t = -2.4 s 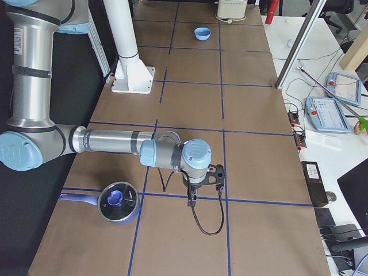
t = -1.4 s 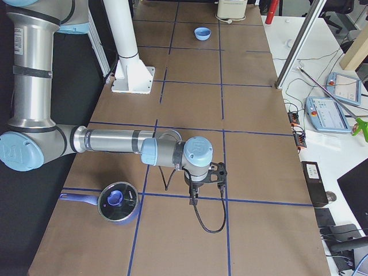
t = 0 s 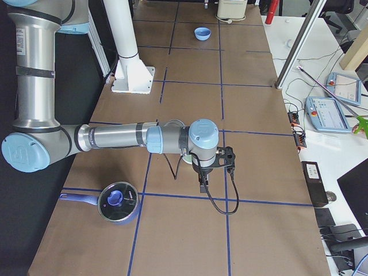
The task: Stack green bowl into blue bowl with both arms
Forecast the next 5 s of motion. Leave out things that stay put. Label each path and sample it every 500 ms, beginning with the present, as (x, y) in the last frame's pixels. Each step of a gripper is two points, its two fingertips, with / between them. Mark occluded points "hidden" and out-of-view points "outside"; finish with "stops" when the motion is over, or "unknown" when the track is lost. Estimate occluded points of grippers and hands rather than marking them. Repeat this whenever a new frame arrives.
blue bowl: (202, 34) (202, 34) (203, 34) (203, 34) (204, 33) (205, 43) (206, 61) (201, 75) (198, 79) stops
robot's left gripper: (206, 6)/(207, 9) (206, 19)/(207, 23) (204, 27)/(204, 31) (203, 31)/(204, 33) (202, 31)/(203, 31) (208, 34)/(208, 34) (205, 57)/(206, 57) (197, 74)/(197, 74) (196, 75)/(196, 75) (198, 67)/(200, 72) (202, 47)/(205, 52)

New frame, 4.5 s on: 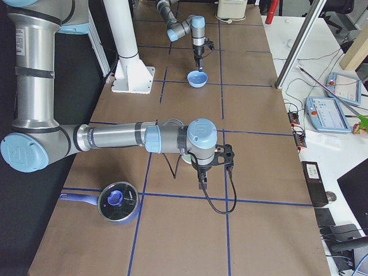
green bowl: (192, 154) (192, 154) (192, 154) (193, 154) (193, 153) (193, 153) (196, 143) (203, 127) (215, 92) (211, 69) (202, 64)
robot's left gripper: (198, 68)/(200, 72) (202, 47)/(205, 52) (201, 35)/(203, 40) (201, 31)/(203, 37) (203, 28)/(206, 33) (204, 27)/(206, 32) (204, 26)/(206, 32) (205, 25)/(207, 31) (208, 16)/(209, 22) (212, 7)/(211, 14) (214, 5)/(212, 12)
robot's right gripper: (202, 163)/(203, 184) (202, 163)/(203, 184) (206, 153)/(204, 173) (201, 149)/(198, 166) (198, 152)/(195, 168) (195, 155)/(192, 170) (193, 161)/(193, 164) (201, 138)/(201, 138) (216, 100)/(216, 100) (210, 78)/(210, 79) (198, 73)/(198, 74)

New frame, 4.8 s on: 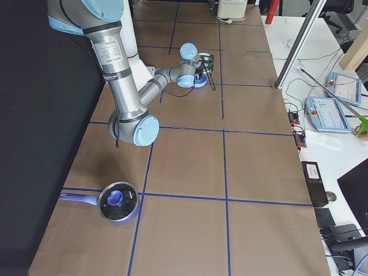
green bowl: (202, 62) (201, 67) (199, 72) (198, 77) stops
robot's left gripper: (213, 5)/(212, 12) (213, 5)/(212, 12) (214, 5)/(212, 12) (214, 5)/(212, 12) (215, 3)/(213, 9) outside/(212, 2) outside stops
robot's right gripper: (202, 74)/(202, 75) (197, 74)/(197, 74) (198, 76)/(198, 78) (200, 73)/(199, 82) (209, 72)/(207, 85) (216, 98)/(218, 111) (215, 132)/(221, 147) (207, 144)/(211, 162) (203, 170)/(204, 190) (196, 186)/(198, 207) (197, 185)/(199, 206)

